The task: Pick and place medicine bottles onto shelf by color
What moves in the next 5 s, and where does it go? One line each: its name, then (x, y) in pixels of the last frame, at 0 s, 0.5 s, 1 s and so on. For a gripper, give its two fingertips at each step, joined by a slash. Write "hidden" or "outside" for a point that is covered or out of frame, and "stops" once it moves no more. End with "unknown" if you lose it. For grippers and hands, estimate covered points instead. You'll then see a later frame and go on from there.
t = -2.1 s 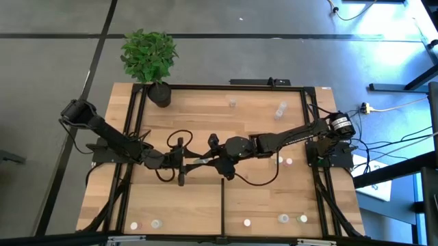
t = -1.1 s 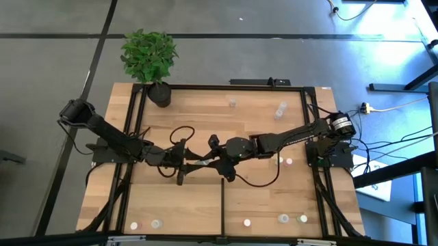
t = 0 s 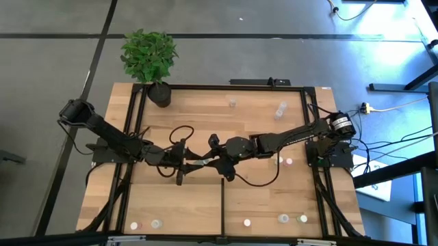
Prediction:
green bottle with white cap: (202, 163) (202, 163) (201, 162) (201, 161) (201, 161) (201, 161) (201, 161) (201, 161) (201, 161) (203, 159) (206, 155)

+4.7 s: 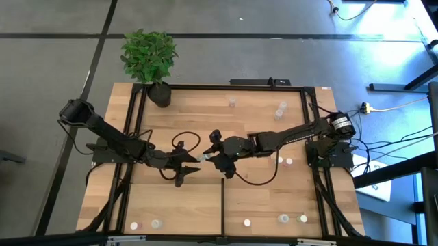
green bottle with white cap: (204, 157) (207, 153) (202, 164) hidden hidden (210, 188) (203, 187) (196, 185) (190, 180) hidden hidden
robot's left gripper: (200, 162)/(201, 169) (191, 165)/(191, 172) (180, 164)/(180, 172) (178, 165)/(177, 173) (178, 165)/(177, 173) (178, 165)/(177, 173) (178, 168)/(176, 176) (178, 170)/(175, 178) (180, 175)/(178, 183) stops
robot's right gripper: (206, 159)/(204, 153) (208, 156)/(206, 150) (202, 167)/(200, 160) (198, 180)/(195, 173) (195, 190)/(192, 185) (201, 178)/(198, 172) (202, 183)/(199, 177) (196, 190)/(193, 184) (189, 180)/(186, 174) (185, 182)/(182, 176) (185, 183)/(182, 177)

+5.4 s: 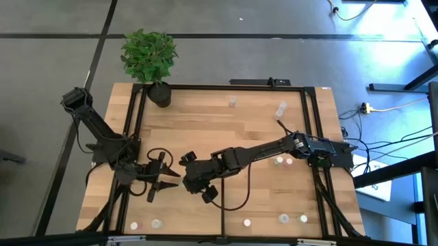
robot's left gripper: (180, 178)/(178, 186) (179, 177)/(178, 185) (181, 177)/(180, 185) (182, 177)/(181, 185) (182, 177)/(181, 185) (182, 170)/(182, 178) (181, 163)/(182, 171) stops
robot's right gripper: (188, 184)/(185, 179) (191, 187)/(187, 182) (189, 181)/(186, 176) (189, 168)/(187, 163) (191, 157)/(189, 152) (193, 158)/(192, 153) (194, 156)/(193, 151) (195, 155)/(194, 149) (194, 154)/(193, 149) (195, 154)/(193, 147) (193, 155)/(191, 145)

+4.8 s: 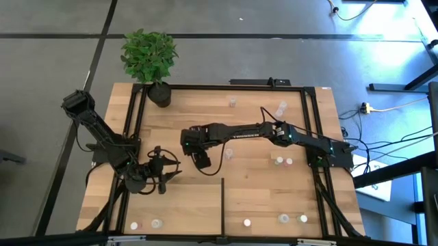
robot's left gripper: (181, 164)/(182, 171) (181, 164)/(182, 171) (182, 161)/(184, 168) (189, 159)/(190, 167) (187, 148)/(188, 155) (187, 147)/(189, 154) (187, 149)/(189, 156) (188, 146)/(190, 153) (190, 146)/(193, 155) (193, 145)/(195, 155) (193, 148)/(196, 157)
robot's right gripper: (195, 155)/(193, 146) (194, 151)/(192, 141) (204, 141)/(202, 129) (222, 141)/(222, 129) (233, 144)/(234, 132) (229, 161)/(227, 149) stops

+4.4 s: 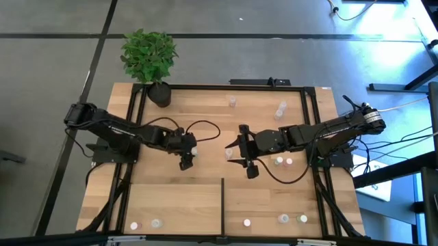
green bottle with white cap: (194, 153) (194, 153) (194, 153) (194, 153) (194, 156) (190, 167) (184, 191) hidden (177, 216) (179, 213) (180, 213)
robot's left gripper: (192, 146)/(195, 156) (193, 147)/(195, 156) (194, 149)/(196, 158) (195, 151)/(196, 156) (194, 155)/(195, 159) (192, 164)/(193, 168) (187, 189)/(187, 193) (184, 209)/(184, 214) (179, 213)/(179, 218) (181, 211)/(181, 216) (182, 210)/(182, 215)
robot's right gripper: (227, 161)/(225, 148) (227, 161)/(225, 148) (227, 161)/(225, 148) (227, 161)/(225, 148) (227, 161)/(225, 148) (227, 161)/(225, 148) (227, 161)/(225, 148) (227, 161)/(225, 148) (227, 161)/(225, 148) (228, 165)/(226, 152) (236, 180)/(229, 169)

